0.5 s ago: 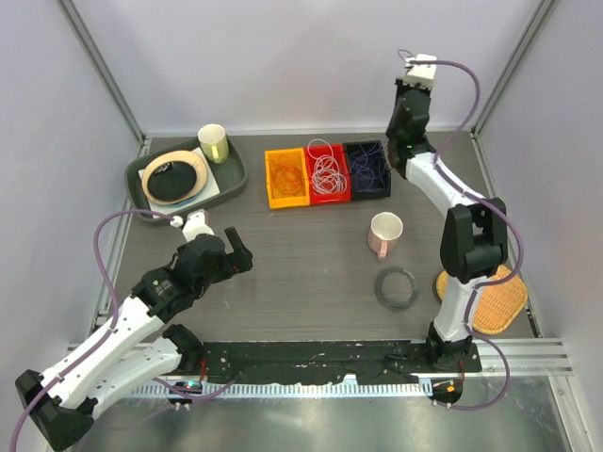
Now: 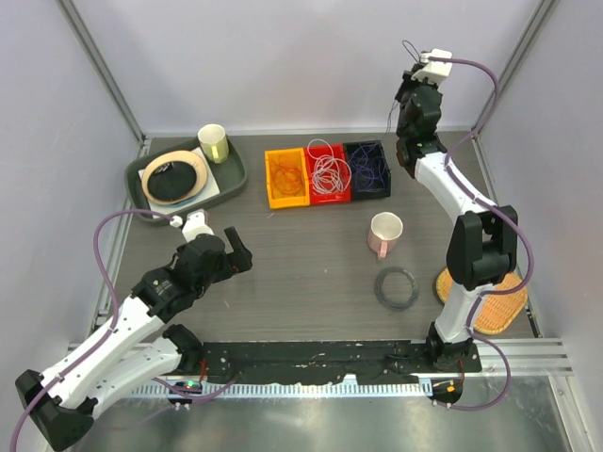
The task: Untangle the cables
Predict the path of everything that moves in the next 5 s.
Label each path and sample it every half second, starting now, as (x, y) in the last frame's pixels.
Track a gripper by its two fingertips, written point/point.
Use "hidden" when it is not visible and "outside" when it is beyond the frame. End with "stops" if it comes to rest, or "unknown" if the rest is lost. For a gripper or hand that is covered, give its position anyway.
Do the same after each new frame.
thin purple cable: (382, 135) (378, 134) (375, 133) (374, 137) (369, 141) (374, 132) (380, 129) (381, 133) (381, 136) (392, 132) (387, 125)
robot's right gripper: (415, 69)/(416, 69) (368, 82)/(369, 82) (387, 76)/(387, 76) (390, 84)/(391, 84) (378, 93)/(379, 93) (385, 69)/(385, 69) (404, 64)/(404, 64) (403, 73)/(404, 73) (408, 72)/(409, 72) (428, 72)/(429, 72) (403, 62)/(403, 61)

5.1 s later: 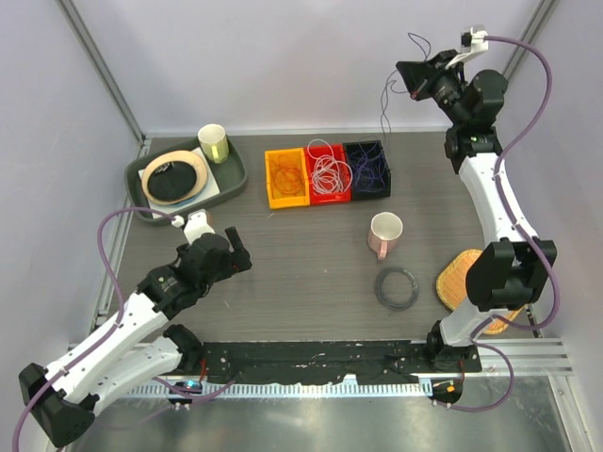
thin purple cable: (384, 123) (392, 132) (396, 137) (393, 139) (386, 141) (374, 148) (367, 156) (366, 160) (366, 163) (366, 166) (366, 168)
robot's right gripper: (399, 64)/(399, 64) (413, 77)/(413, 77) (425, 82)/(426, 82) (427, 80)/(427, 80) (417, 82)/(417, 82) (388, 85)/(389, 84) (370, 105)/(370, 105) (365, 119)/(366, 119) (368, 143)/(368, 143) (371, 155)/(372, 155) (369, 157)/(374, 157)

